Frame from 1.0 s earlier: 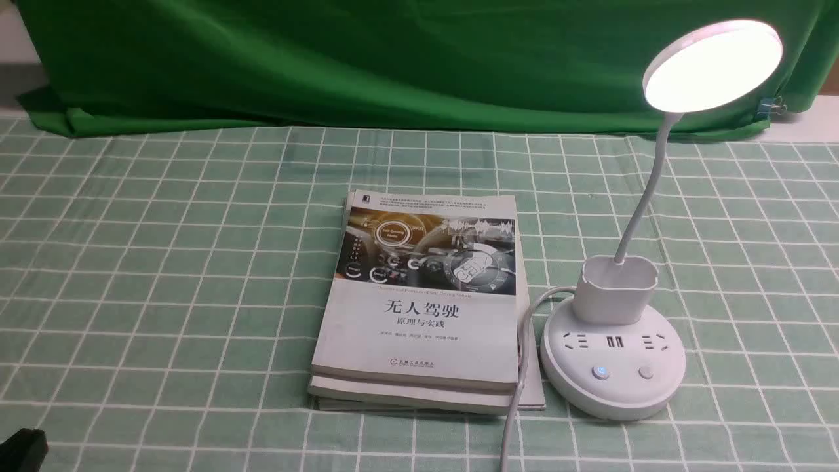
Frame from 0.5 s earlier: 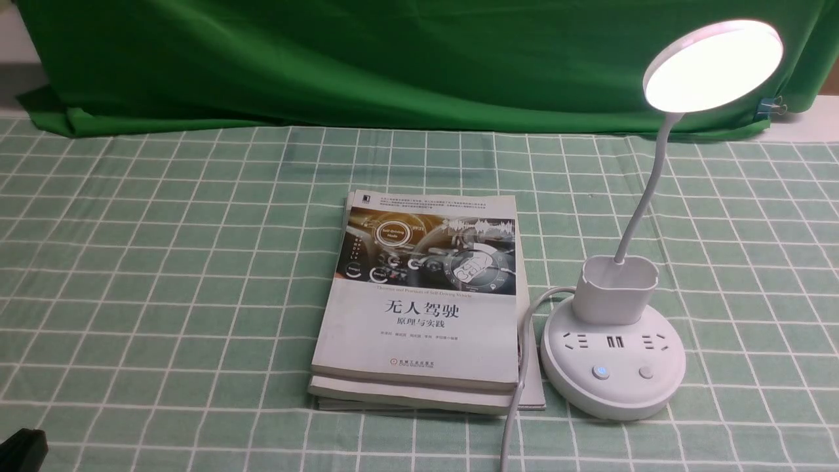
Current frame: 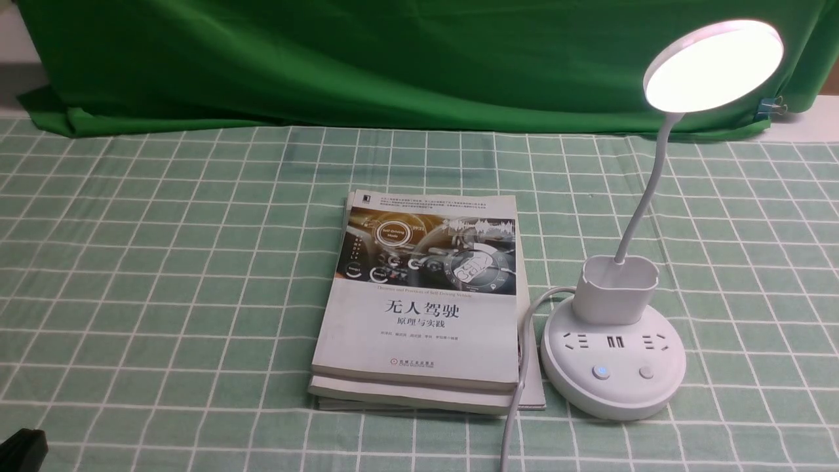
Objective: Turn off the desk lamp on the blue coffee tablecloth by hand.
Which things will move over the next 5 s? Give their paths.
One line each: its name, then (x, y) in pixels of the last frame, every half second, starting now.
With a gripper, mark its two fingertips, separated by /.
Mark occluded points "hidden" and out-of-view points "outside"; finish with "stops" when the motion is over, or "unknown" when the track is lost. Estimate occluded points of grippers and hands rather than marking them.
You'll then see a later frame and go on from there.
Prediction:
robot's right gripper: outside outside (788, 391)/(793, 391) (667, 376)/(671, 375) (649, 364)/(653, 363) (641, 369)/(645, 369) (644, 350)/(647, 349) (641, 367)/(644, 366) (644, 356)/(648, 356) (649, 352)/(653, 351) (744, 402)/(749, 401)

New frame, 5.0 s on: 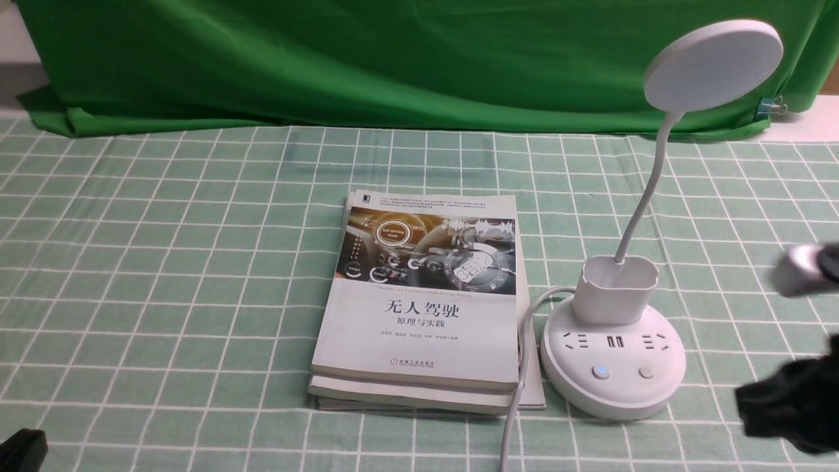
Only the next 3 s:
robot's right gripper: (744, 402)/(749, 401) (812, 371)/(819, 370) outside outside outside stops

